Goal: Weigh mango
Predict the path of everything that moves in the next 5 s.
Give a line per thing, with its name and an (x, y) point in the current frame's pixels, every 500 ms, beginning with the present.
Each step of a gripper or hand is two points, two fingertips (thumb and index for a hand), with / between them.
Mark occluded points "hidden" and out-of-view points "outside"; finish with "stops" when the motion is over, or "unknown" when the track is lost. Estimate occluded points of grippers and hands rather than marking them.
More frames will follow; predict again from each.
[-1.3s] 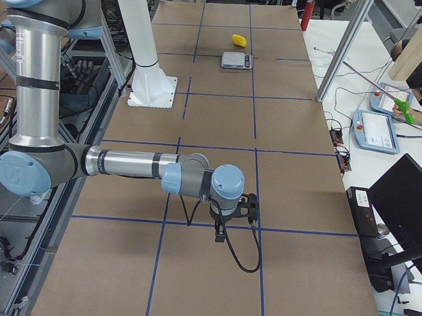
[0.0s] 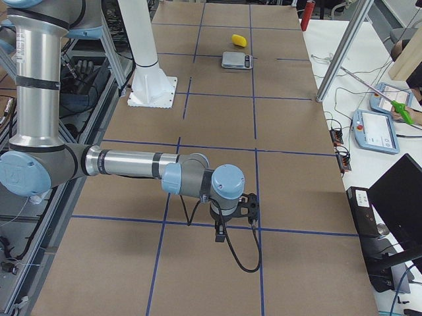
yellow mango: (239, 41) (239, 41) (239, 41) (239, 41) (240, 40) (243, 31) (246, 19) (248, 8) (241, 28) (241, 37) (240, 45)
right gripper: outside (239, 34)/(240, 30) (238, 37)/(239, 33) (237, 42)/(238, 38) (237, 44)/(237, 40) (239, 36)/(240, 32) (243, 24)/(243, 19) (246, 14)/(246, 9) (239, 34)/(239, 29) (239, 42)/(239, 37) (238, 50)/(238, 45)
human hand: (396, 111)/(391, 114) (395, 109)/(391, 113) (396, 108)/(391, 111) (400, 111)/(397, 109) (404, 113)/(402, 107) outside outside outside outside outside outside

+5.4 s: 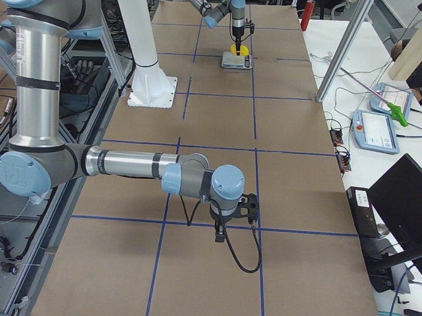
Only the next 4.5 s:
right gripper: (238, 56)/(238, 51) (238, 53)/(238, 48) (238, 50)/(238, 45) (239, 47)/(238, 42) outside outside outside outside outside outside

